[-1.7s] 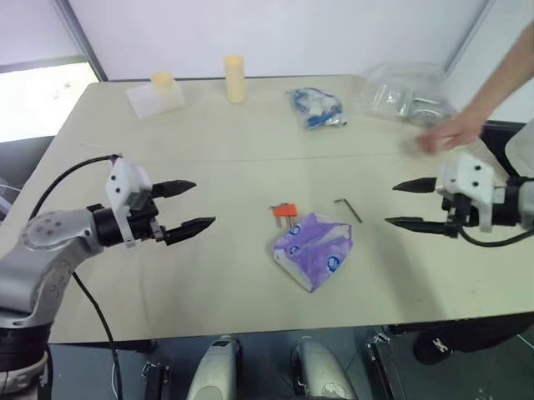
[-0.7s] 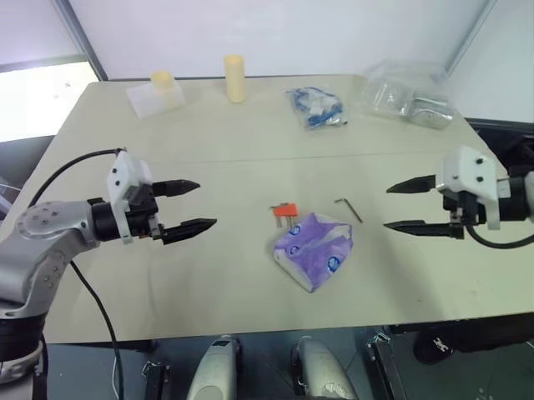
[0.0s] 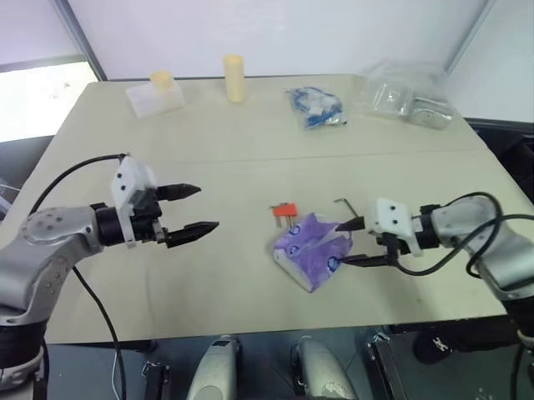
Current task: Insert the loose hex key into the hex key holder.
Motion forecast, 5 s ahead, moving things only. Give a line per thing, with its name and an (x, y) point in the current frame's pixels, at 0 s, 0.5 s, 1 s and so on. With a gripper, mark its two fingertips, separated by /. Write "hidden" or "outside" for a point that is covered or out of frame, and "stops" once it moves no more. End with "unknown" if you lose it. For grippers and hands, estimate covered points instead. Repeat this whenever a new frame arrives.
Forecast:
purple tissue pack: (314, 251) (316, 244) (319, 238) (357, 202) (424, 162) (485, 178) (479, 186) hidden (476, 183) stops
left gripper: (202, 189)/(219, 223) (202, 190)/(221, 224) (203, 191)/(222, 224) (205, 192)/(224, 225) (207, 192)/(226, 226) (209, 195)/(228, 229) (212, 195)/(231, 229) (222, 196)/(237, 227) (224, 201)/(237, 235) (218, 204)/(233, 241) (217, 204)/(233, 240)
right gripper: (335, 229)/(338, 260) (336, 231)/(336, 252) (337, 234)/(335, 243) (368, 203)/(365, 210) (421, 164)/(418, 171) (470, 161)/(466, 173) (441, 156)/(429, 183) (333, 171)/(320, 197) (301, 192)/(302, 221) (289, 193)/(289, 221) (289, 193)/(288, 220)

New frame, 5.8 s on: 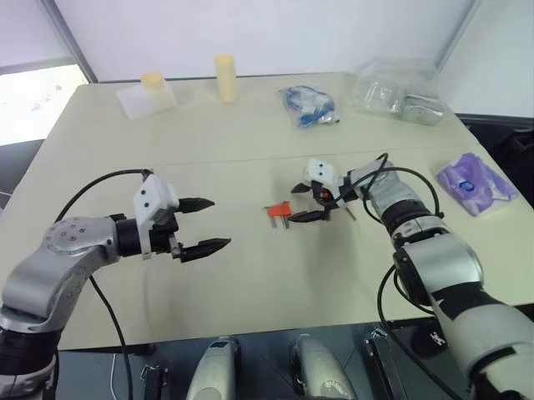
orange hex key holder: (278, 212) (276, 211) (274, 210) (272, 209) (266, 213) (265, 212) (265, 212) (264, 211) (262, 210) stops
right gripper: (290, 192)/(287, 218) (288, 197)/(285, 216) (286, 202)/(283, 213) (285, 207)/(282, 210) (267, 225)/(264, 230) (278, 223)/(275, 227) (281, 209)/(269, 234) (281, 211)/(264, 231) (276, 204)/(260, 224) (275, 201)/(259, 222) (270, 202)/(262, 213)

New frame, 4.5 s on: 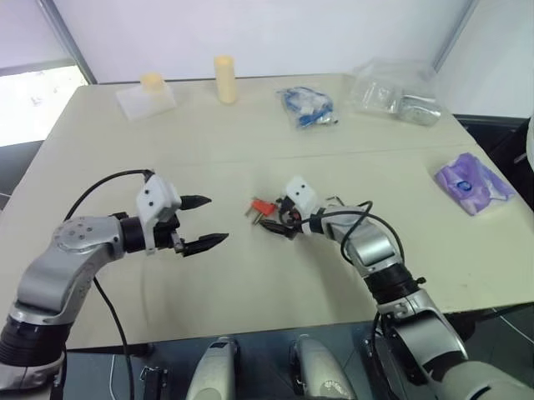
orange hex key holder: (261, 209) (260, 207) (271, 198) (251, 162) (247, 167) (244, 172) (243, 172) stops
left gripper: (212, 200)/(229, 234) (210, 198)/(228, 232) (205, 193)/(224, 225) (215, 157)/(232, 187) (226, 153)/(241, 182) (232, 155)/(245, 182) (234, 160)/(246, 181) (235, 165)/(247, 185) (237, 168)/(249, 186) (238, 160)/(250, 178) (239, 152)/(251, 169)
right gripper: (275, 201)/(259, 222) (270, 202)/(262, 213) (279, 190)/(274, 204) (259, 148)/(261, 169) (253, 153)/(257, 173) (249, 159)/(255, 178) (248, 158)/(254, 178) (247, 155)/(253, 175) stops

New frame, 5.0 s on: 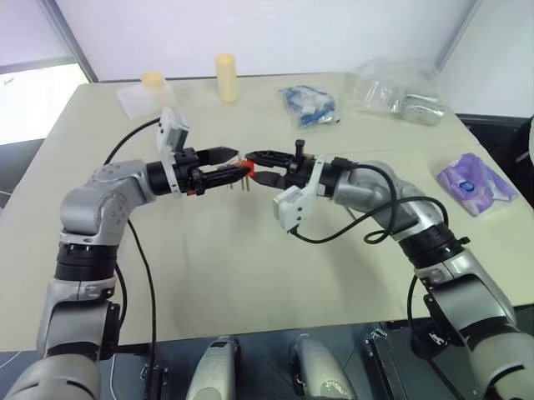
left gripper: (239, 152)/(251, 169) (236, 159)/(248, 170) (234, 161)/(247, 169) (234, 160)/(246, 168) (233, 159)/(245, 168) (231, 159)/(243, 168) (230, 159)/(242, 168) (232, 159)/(244, 168) (235, 161)/(247, 170) stops
right gripper: (244, 156)/(250, 176) (246, 154)/(252, 175) (246, 150)/(252, 176) (245, 142)/(251, 180) (270, 147)/(278, 183) (268, 151)/(278, 186) (260, 154)/(270, 190) (254, 155)/(265, 192) (252, 155)/(263, 192) (268, 151)/(276, 188) (299, 150)/(301, 186)

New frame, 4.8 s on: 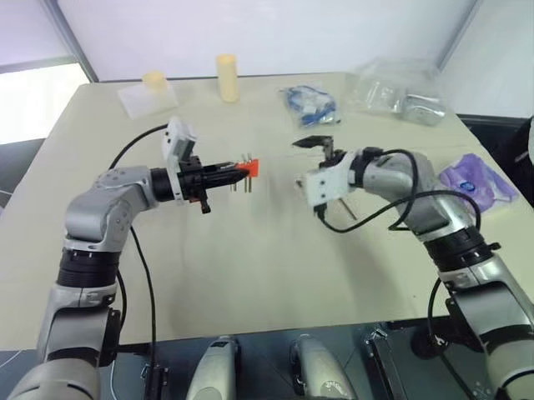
orange hex key holder: (244, 171) (246, 172) (247, 174) (246, 175) (246, 170) (244, 156) (244, 147) stops
loose metal hex key: (344, 206) (344, 206) (344, 206) (344, 206) (316, 134) (277, 96) (254, 98) (253, 106) (254, 109) (255, 113) (255, 120)
left gripper: (237, 163)/(249, 172) (238, 165)/(251, 173) (240, 167)/(252, 175) (239, 169)/(251, 177) (238, 164)/(251, 172) (236, 150)/(249, 158) (236, 142)/(248, 149) (236, 141)/(249, 148) (237, 140)/(249, 148) stops
right gripper: (291, 144)/(295, 182) (311, 158)/(310, 192) (330, 171)/(325, 203) (330, 179)/(330, 200) (314, 113)/(312, 121) (282, 73)/(277, 79) (259, 73)/(253, 80) (257, 82)/(251, 88) (258, 85)/(252, 91) (259, 89)/(253, 96) (261, 90)/(249, 106)

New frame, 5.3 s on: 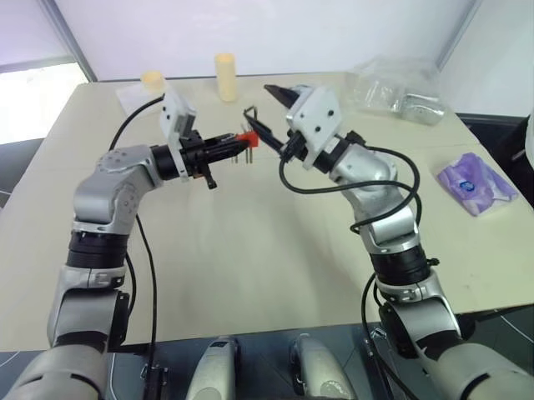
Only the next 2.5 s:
orange hex key holder: (245, 143) (253, 148) (304, 187) (306, 213) stops
loose metal hex key: (255, 126) (260, 150) (311, 191) (313, 217) stops
left gripper: (237, 135)/(249, 143) (244, 142)/(257, 148) (298, 185)/(307, 186) (304, 212)/(313, 210) (290, 210)/(302, 203) (238, 201)/(249, 193)
right gripper: (264, 86)/(244, 115) (302, 149)/(289, 178) (355, 130)/(337, 162) (354, 132)/(335, 165) (349, 137)/(331, 169) (345, 145)/(330, 177)

